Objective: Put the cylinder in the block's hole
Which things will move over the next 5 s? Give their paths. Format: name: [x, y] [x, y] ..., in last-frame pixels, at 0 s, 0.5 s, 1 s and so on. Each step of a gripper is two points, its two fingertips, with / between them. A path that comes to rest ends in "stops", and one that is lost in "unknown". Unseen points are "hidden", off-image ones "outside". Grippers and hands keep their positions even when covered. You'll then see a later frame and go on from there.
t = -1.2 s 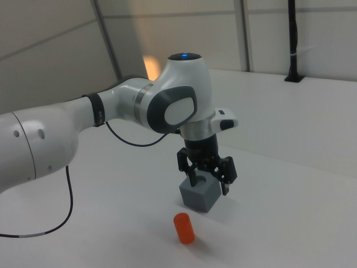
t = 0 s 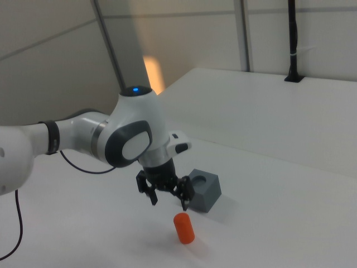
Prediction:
orange cylinder: [184, 228] [184, 228] [184, 228] [186, 216] [190, 194] [193, 171] [195, 164] [195, 169] [196, 173] stops
gripper: [185, 208]/[157, 203] [194, 222]/[166, 219] [197, 224]/[171, 221] [192, 226]/[176, 225] [188, 179]/[172, 177] [198, 160]/[183, 158] [199, 161]/[185, 159] [200, 167]/[186, 165] [202, 172]/[188, 170] [205, 176]/[184, 173] [215, 183]/[186, 177]

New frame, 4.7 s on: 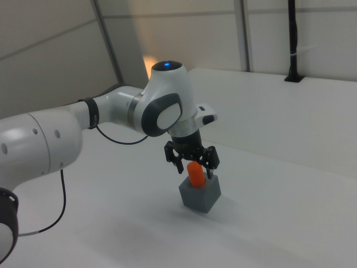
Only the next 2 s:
gripper: [210, 177]/[183, 173] [215, 187]/[186, 181] [216, 188]/[187, 182] [214, 188]/[185, 181] [214, 185]/[185, 179]

